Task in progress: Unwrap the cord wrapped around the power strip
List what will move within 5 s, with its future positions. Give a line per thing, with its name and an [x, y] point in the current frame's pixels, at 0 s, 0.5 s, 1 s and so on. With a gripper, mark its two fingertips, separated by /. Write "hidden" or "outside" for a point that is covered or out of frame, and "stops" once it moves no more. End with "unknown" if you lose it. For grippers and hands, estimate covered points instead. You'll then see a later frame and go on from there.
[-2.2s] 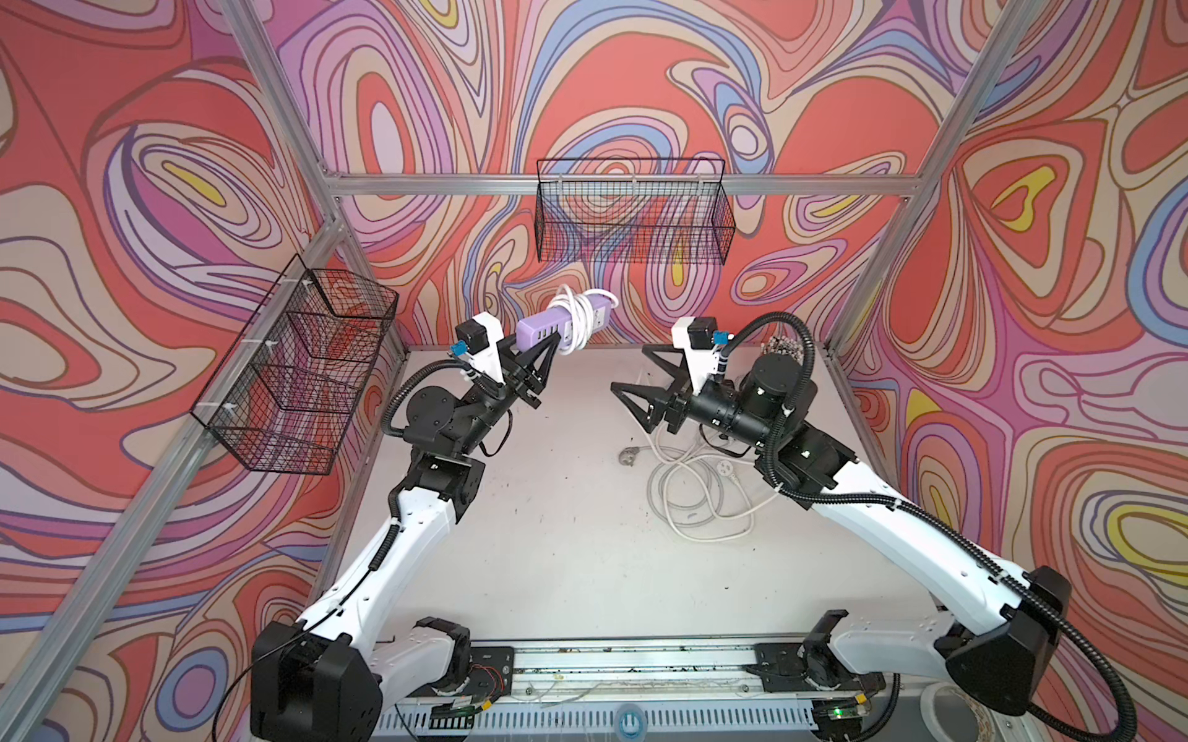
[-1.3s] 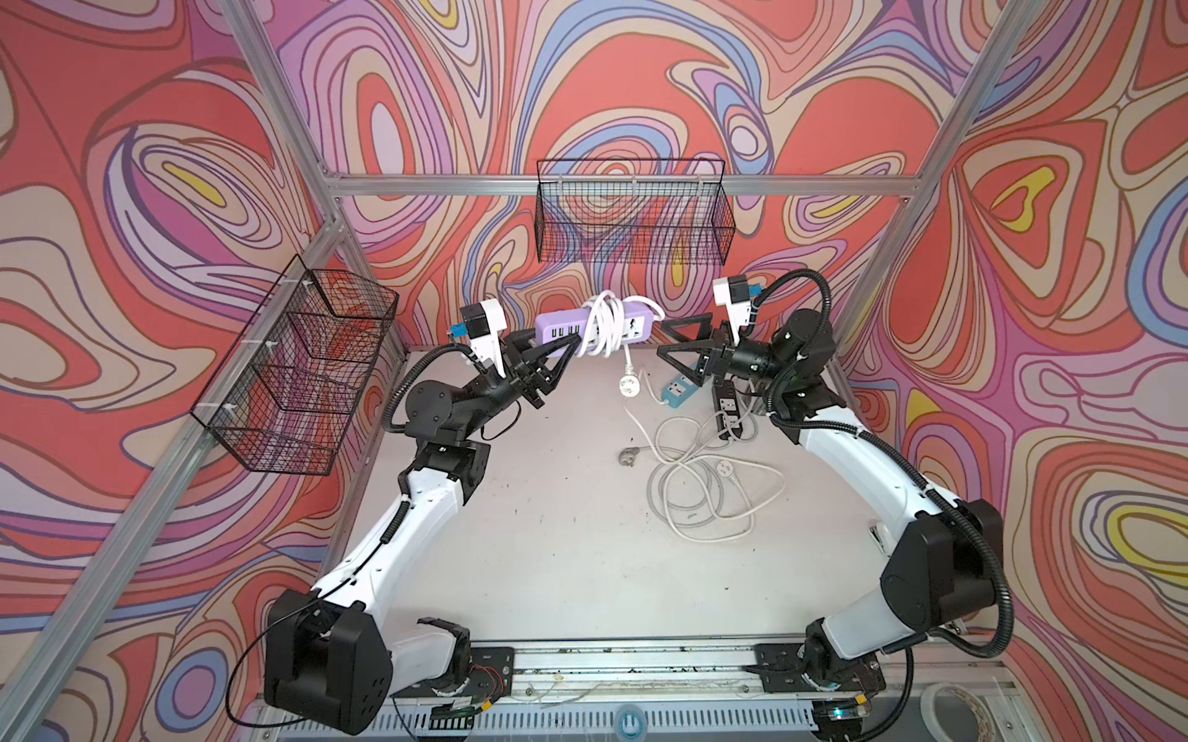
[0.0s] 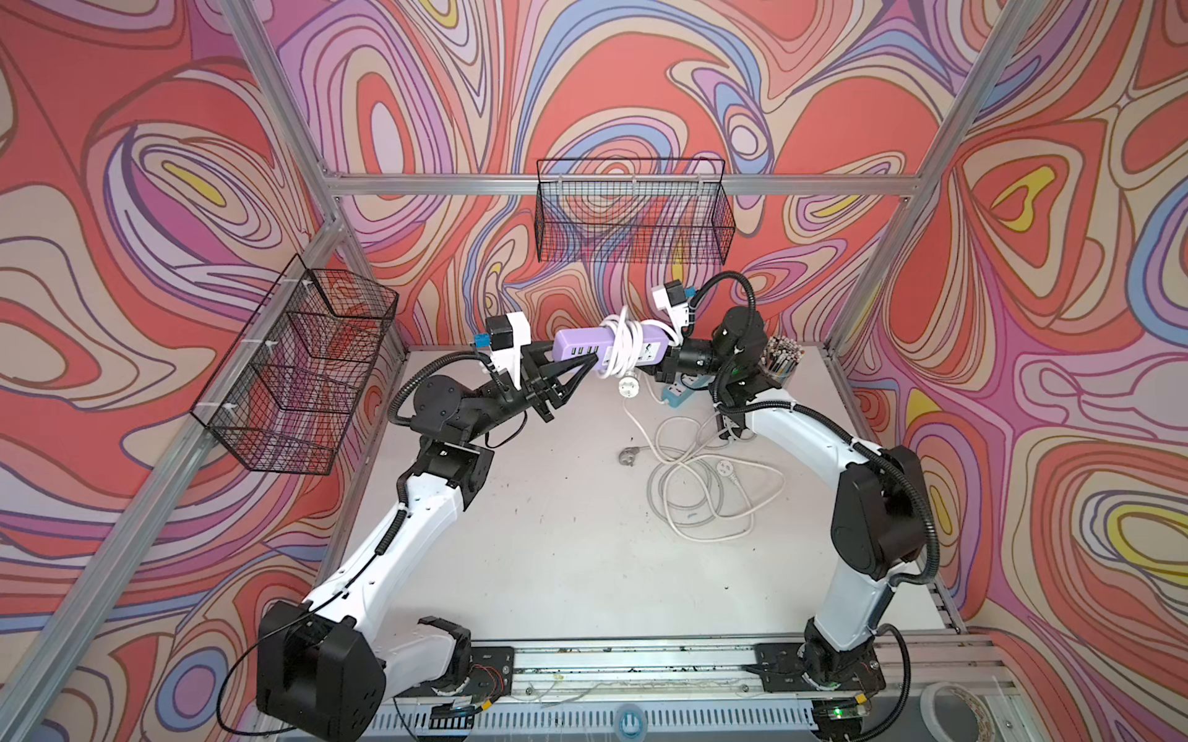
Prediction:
purple power strip: [611, 345] [609, 373] [594, 369] [576, 346] [575, 329] stops
white cord of the purple power strip: [627, 345] [627, 364] [619, 359] [603, 354] [593, 349] [591, 350] [593, 352] [595, 351] [598, 349] [599, 346] [610, 332]
robot's left gripper: [586, 342]/[595, 356] [589, 369]/[597, 382] [570, 367]/[580, 379] [555, 355]/[566, 365] [554, 331]/[565, 343] stops
robot's right gripper: [612, 346]/[612, 346] [632, 316]/[632, 316] [662, 311]/[662, 310] [634, 397]/[634, 396] [603, 439]/[603, 438] [594, 441]/[595, 440] [595, 438]/[607, 415] [589, 402]/[599, 374] [583, 376]/[583, 376] [589, 366]/[589, 365] [634, 292]/[635, 291]

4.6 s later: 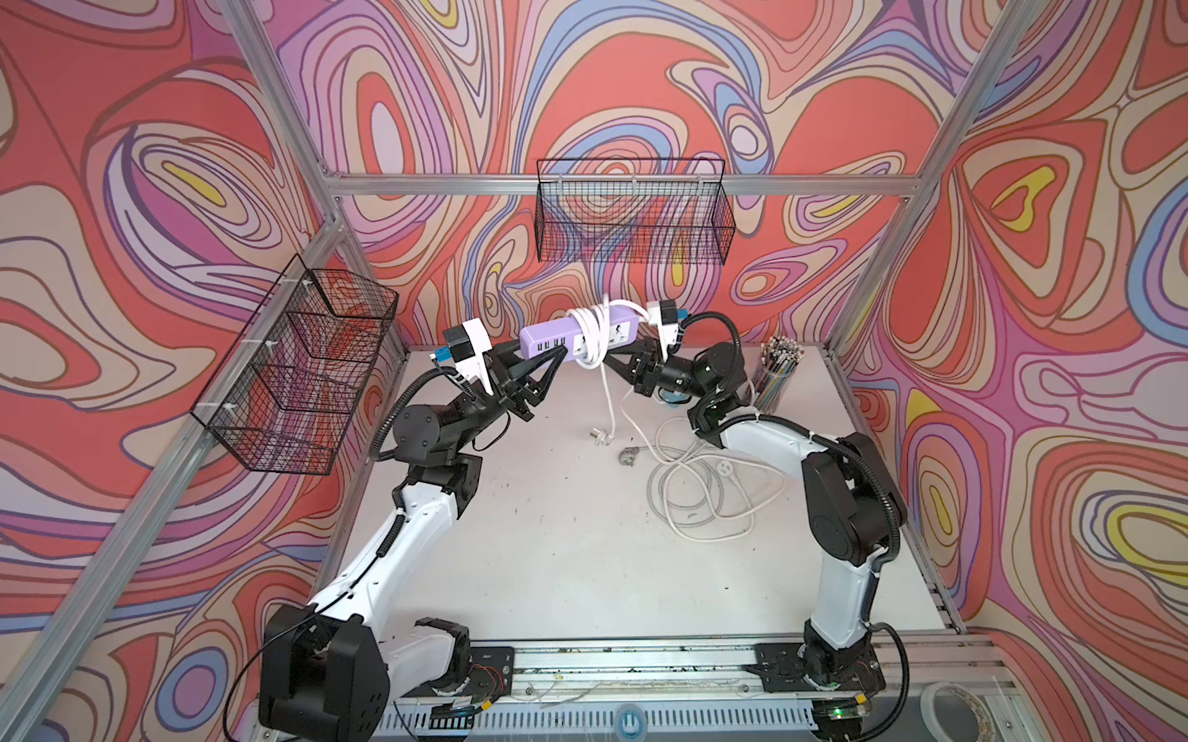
white cord of the purple power strip: [600, 345] [613, 328] [605, 341] [592, 360] [588, 362] [590, 362] [591, 362] [592, 362] [590, 364] stops
robot's right gripper: [598, 350]/[599, 350] [644, 288]/[644, 287] [659, 345]/[659, 344] [623, 415]/[623, 415] [607, 438]/[608, 438] [601, 438]/[602, 438] [599, 402]/[599, 402] [598, 412]/[615, 405] [609, 371]/[629, 346] [562, 396]/[571, 365] [558, 391]/[559, 390]

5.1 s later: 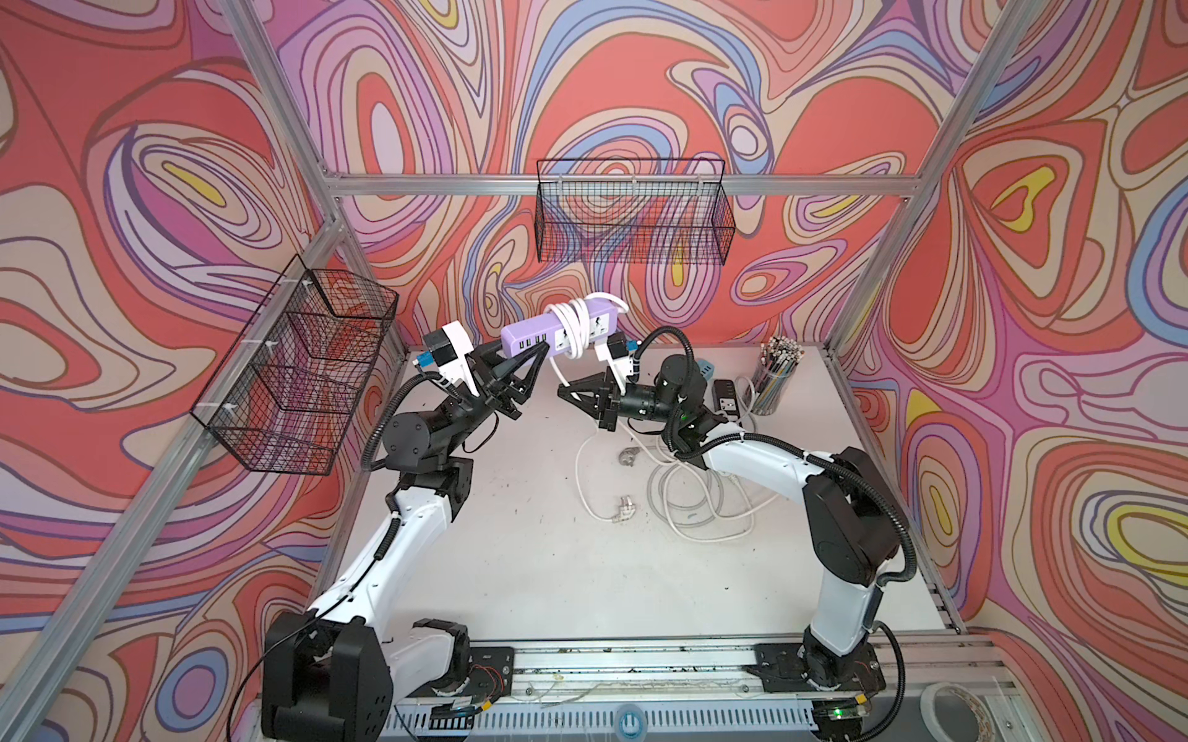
white cord of the purple power strip: [585, 371] [603, 362] [614, 345] [607, 371] [598, 380] [599, 380] [602, 381] [604, 383] [613, 386] [624, 382] [625, 385]
robot's left gripper: [535, 331]/[545, 344] [540, 333]/[549, 345] [538, 332]/[548, 344] [517, 324]/[527, 334] [517, 322]/[526, 333] [521, 324]/[530, 334] [531, 328]/[540, 338] [535, 330]/[544, 340] [537, 330]/[546, 342] [558, 340]/[568, 352] [545, 337]/[557, 348]
robot's right gripper: [559, 389]/[560, 389] [610, 311]/[611, 310] [642, 289]/[642, 288] [645, 379]/[645, 378] [626, 421]/[626, 421] [620, 418]/[628, 410] [620, 384]/[637, 356] [588, 382]/[601, 353] [595, 368]/[595, 368] [628, 281]/[629, 281] [660, 349]/[660, 348]

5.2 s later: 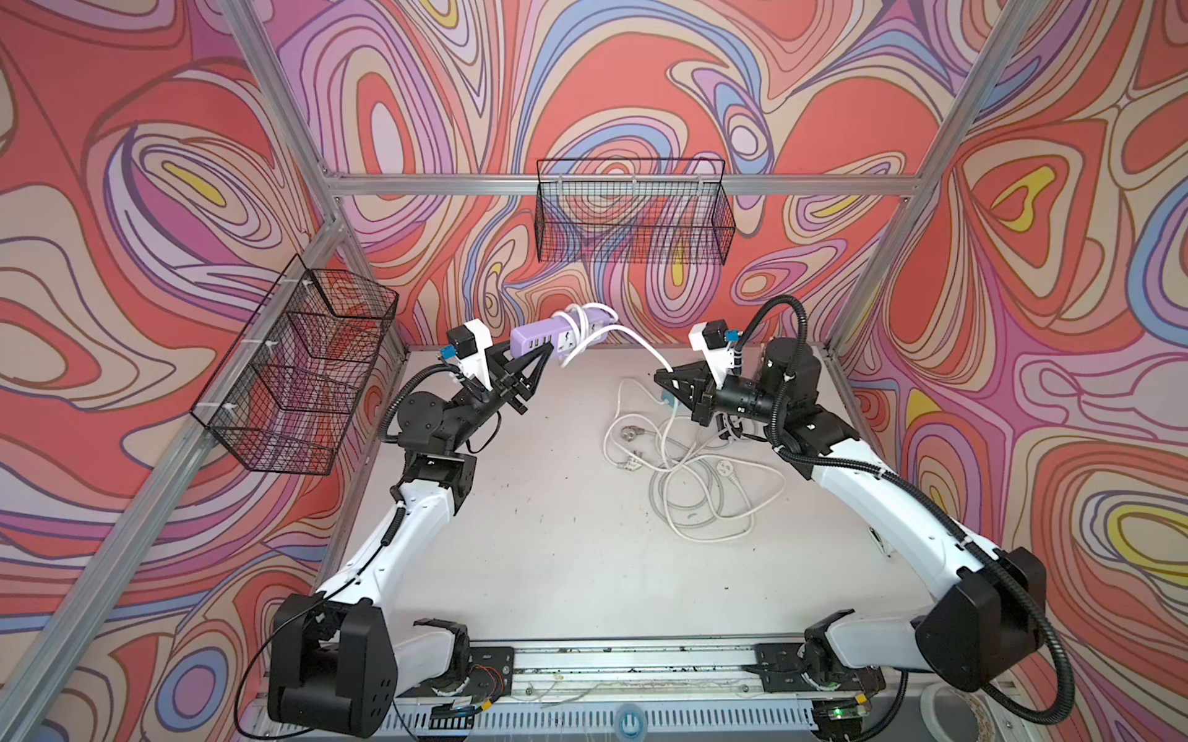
white cord of the purple power strip: [624, 390] [618, 406] [616, 406] [616, 406] [618, 406] [620, 407] [620, 408] [633, 395] [642, 401] [630, 421] [626, 426]
robot's right gripper: [655, 376]/[656, 375] [637, 418]/[638, 418] [638, 433]/[638, 433] [633, 431]/[646, 420] [616, 395]/[640, 358] [580, 377]/[598, 345] [593, 356]/[594, 356] [632, 282]/[632, 281] [671, 330]/[671, 329] [641, 424]/[641, 423] [614, 451]/[615, 450]

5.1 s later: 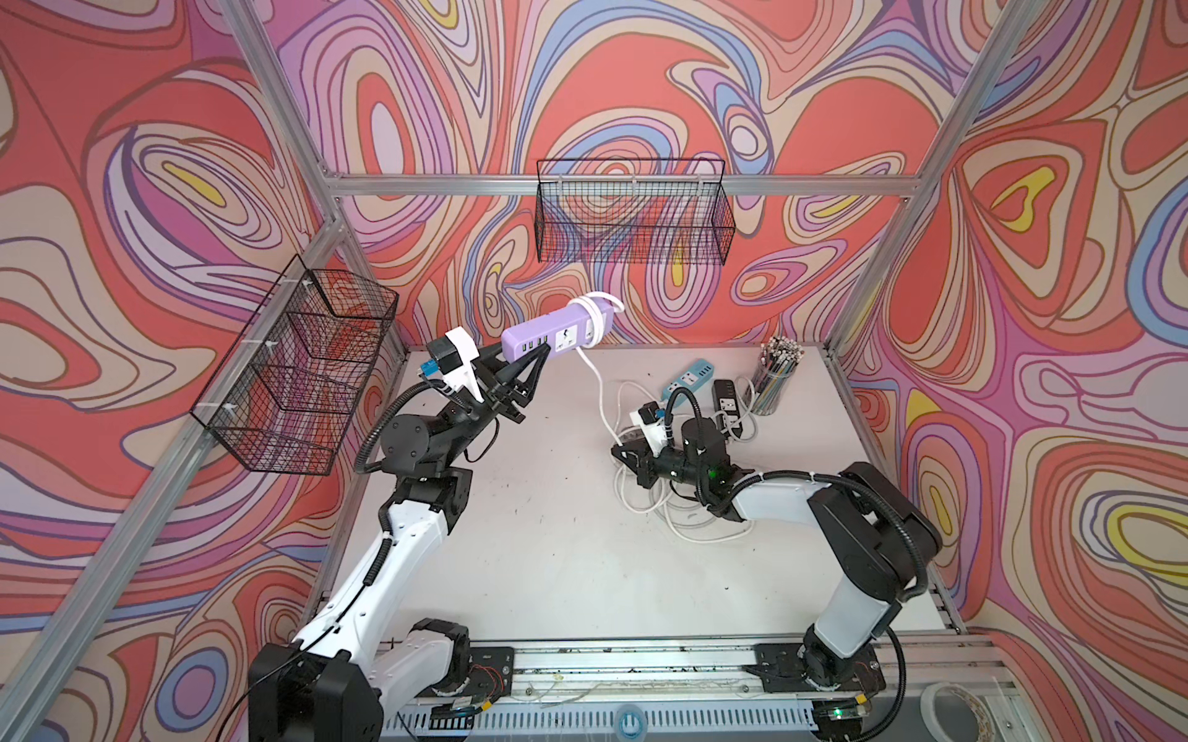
purple power strip: [557, 328] [555, 328] [556, 328] [559, 327] [562, 328] [579, 345] [576, 345] [570, 337] [574, 325] [586, 333] [585, 334]
robot's left gripper: [533, 332]/[546, 345] [531, 331]/[544, 345] [534, 331]/[545, 344] [535, 331]/[545, 344] [537, 332]/[547, 345] [558, 345]/[569, 360] [557, 347]/[570, 361] [550, 342]/[564, 355] [559, 325]/[573, 341] [567, 331]/[580, 346] [565, 334]/[578, 349]
robot's right gripper: [613, 450]/[614, 450] [603, 437]/[626, 413] [604, 387]/[628, 348] [572, 383]/[588, 348] [574, 355]/[575, 354] [630, 299]/[631, 299] [669, 310]/[670, 310] [645, 422]/[645, 421] [595, 457]/[595, 456] [585, 443]/[588, 440] [598, 428]/[623, 389]

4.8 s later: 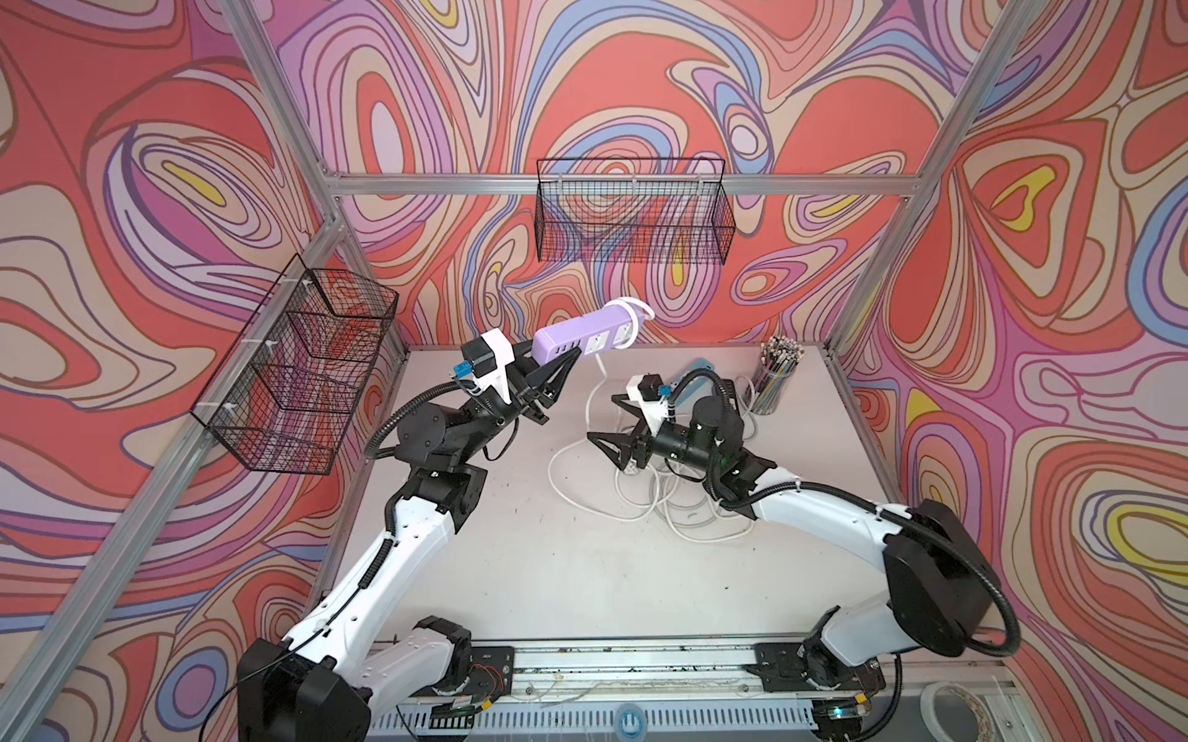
purple power strip: [585, 334] [585, 334] [585, 333] [586, 332] [585, 332] [581, 330] [579, 330] [581, 330] [584, 330] [564, 326] [498, 310]
white cord of the purple power strip: [613, 441] [613, 441] [611, 440] [620, 433] [630, 424] [624, 438] [611, 457] [606, 454] [624, 414] [641, 412] [634, 420]
robot's left gripper: [565, 333]/[578, 349] [564, 333]/[577, 349] [563, 332]/[576, 348] [563, 335]/[576, 351] [562, 334]/[575, 350] [555, 331]/[569, 347] [553, 332]/[568, 348] [556, 333]/[569, 347] [559, 332]/[572, 347] [549, 331]/[563, 345] [466, 316]/[487, 326]
robot's right gripper: [588, 435]/[611, 401] [596, 407]/[622, 368] [593, 370]/[601, 361] [634, 341]/[635, 340] [660, 278]/[660, 277] [665, 364]/[666, 363] [617, 438]/[617, 438] [593, 414]/[593, 414] [624, 267]/[624, 267] [717, 282]/[718, 282] [688, 381]/[688, 381]

